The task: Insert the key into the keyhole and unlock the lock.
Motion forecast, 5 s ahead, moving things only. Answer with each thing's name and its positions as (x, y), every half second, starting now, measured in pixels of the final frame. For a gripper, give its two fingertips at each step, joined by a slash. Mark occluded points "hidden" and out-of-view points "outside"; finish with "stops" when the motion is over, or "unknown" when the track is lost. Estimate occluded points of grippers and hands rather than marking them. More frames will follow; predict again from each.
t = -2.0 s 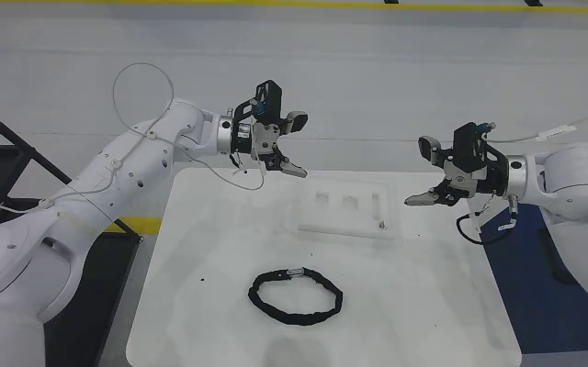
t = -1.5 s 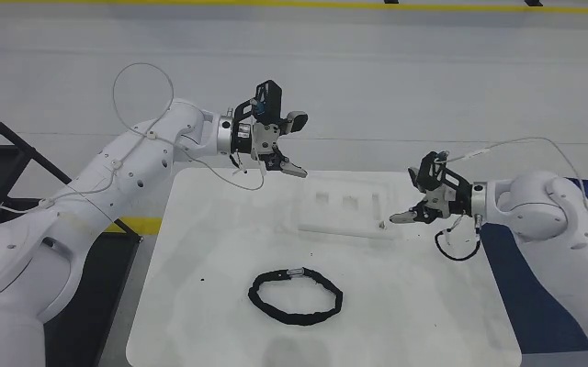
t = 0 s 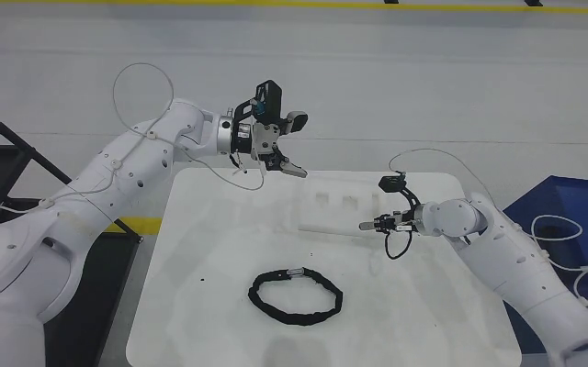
small silver key: hidden hidden hidden (382, 225) (382, 225) (382, 225) (382, 217) (377, 217) (379, 209) (398, 203) (398, 203)
robot's right gripper: (358, 227)/(390, 221) (357, 231)/(394, 223) (364, 231)/(388, 225) (369, 227)/(388, 224) (374, 228)/(385, 226) (379, 226)/(380, 225) (381, 220)/(382, 220) (374, 216)/(375, 215) (377, 209)/(378, 208) (398, 203)/(398, 202) (398, 202)/(398, 202)

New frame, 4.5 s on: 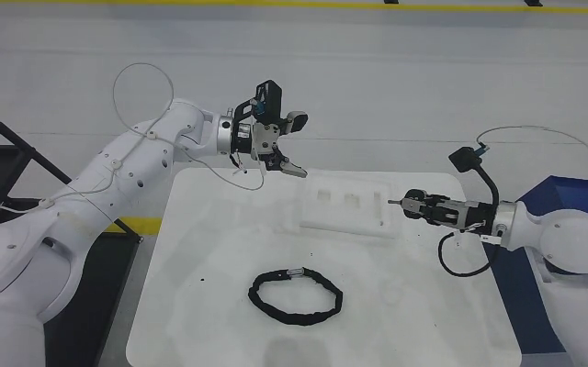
small silver key: (398, 203) (398, 203) (398, 203) (398, 203) (398, 203) (398, 203) (398, 203) (398, 203) (398, 203) (398, 203) (393, 223)
black sleeved chain lock: (296, 296) (296, 296) (296, 296) (296, 296) (296, 296) (296, 296) (296, 296) (296, 296) (296, 296) (298, 293) (308, 282)
robot's left gripper: (307, 119)/(306, 179) (307, 119)/(306, 179) (300, 169)/(300, 220) (300, 210)/(294, 261) (288, 230)/(280, 278) (288, 229)/(280, 277) (292, 238)/(289, 288) (294, 247)/(290, 298) (297, 260)/(296, 286) (302, 269)/(302, 271) (317, 251)/(317, 253)
robot's right gripper: (398, 203)/(398, 202) (398, 202)/(398, 202) (398, 202)/(398, 202) (398, 202)/(398, 202) (398, 202)/(398, 202) (398, 202)/(398, 202) (398, 202)/(398, 202) (398, 202)/(398, 202) (398, 202)/(398, 202) (398, 202)/(398, 202) (392, 220)/(393, 220)

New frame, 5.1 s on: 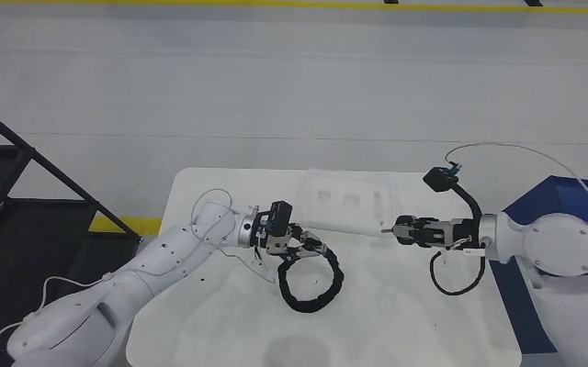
small silver key: (391, 230) (384, 244) (383, 249) (383, 249) (378, 247) stops
black sleeved chain lock: (311, 278) (337, 266) (347, 263) (350, 262) (356, 261) (356, 256) (356, 257) (356, 258) (356, 257) (355, 258) (353, 264)
robot's left gripper: (323, 249)/(322, 251) (351, 248)/(351, 249) (356, 244)/(355, 246) (360, 244)/(360, 246) (368, 245)/(367, 248) (367, 241)/(366, 244) (366, 241)/(366, 243) (368, 241)/(368, 243) (371, 242)/(370, 244) (372, 244)/(372, 246) (369, 247)/(368, 249)
robot's right gripper: (390, 230)/(390, 230) (381, 247)/(382, 247) (380, 248)/(381, 248) (381, 249)/(382, 248) (375, 246)/(376, 246) (374, 242)/(375, 242) (376, 242)/(376, 242) (377, 244)/(377, 244) (376, 245)/(377, 245) (372, 245)/(373, 245) (356, 260)/(392, 237)

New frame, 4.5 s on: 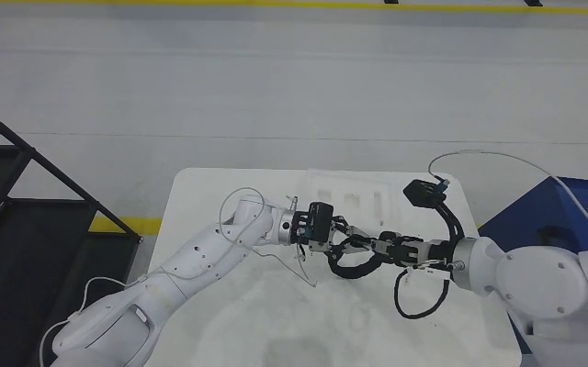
small silver key: (374, 245) (377, 245) (376, 245) (368, 246) (364, 247) (363, 249) (361, 252) (361, 254) (352, 256) (338, 262) (334, 270)
black sleeved chain lock: (355, 258) (353, 264) (347, 267) (336, 267) (331, 268) (332, 270) (333, 274) (334, 278) (329, 278) (321, 280) (321, 280)
robot's left gripper: (372, 244)/(372, 246) (369, 247)/(368, 249) (367, 247)/(366, 248) (351, 247)/(351, 249) (352, 252)/(351, 254) (353, 253)/(353, 255) (354, 256)/(354, 258) (354, 256)/(353, 258) (333, 255)/(333, 257) (320, 262)/(320, 266) (325, 211)/(322, 257)
robot's right gripper: (372, 245)/(373, 245) (356, 260)/(392, 237) (362, 296)/(390, 233) (360, 292)/(390, 231) (372, 283)/(388, 215) (362, 261)/(367, 235) (356, 253)/(356, 251) (356, 253)/(356, 252) (358, 277)/(375, 229) (362, 292)/(379, 231) (370, 277)/(377, 217)

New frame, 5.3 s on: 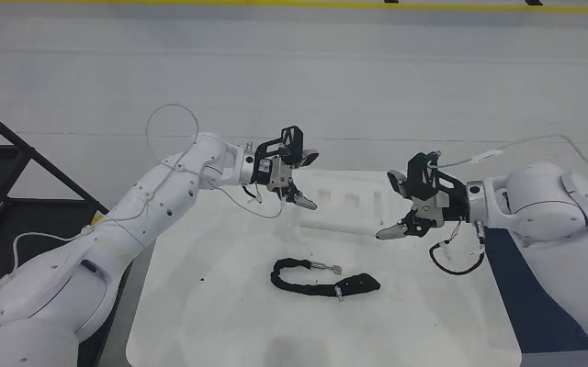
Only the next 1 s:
robot's left gripper: (317, 156)/(316, 212) (304, 116)/(307, 173) (305, 110)/(307, 168)
robot's right gripper: (378, 242)/(382, 183) (397, 193)/(404, 136) (402, 185)/(410, 128)

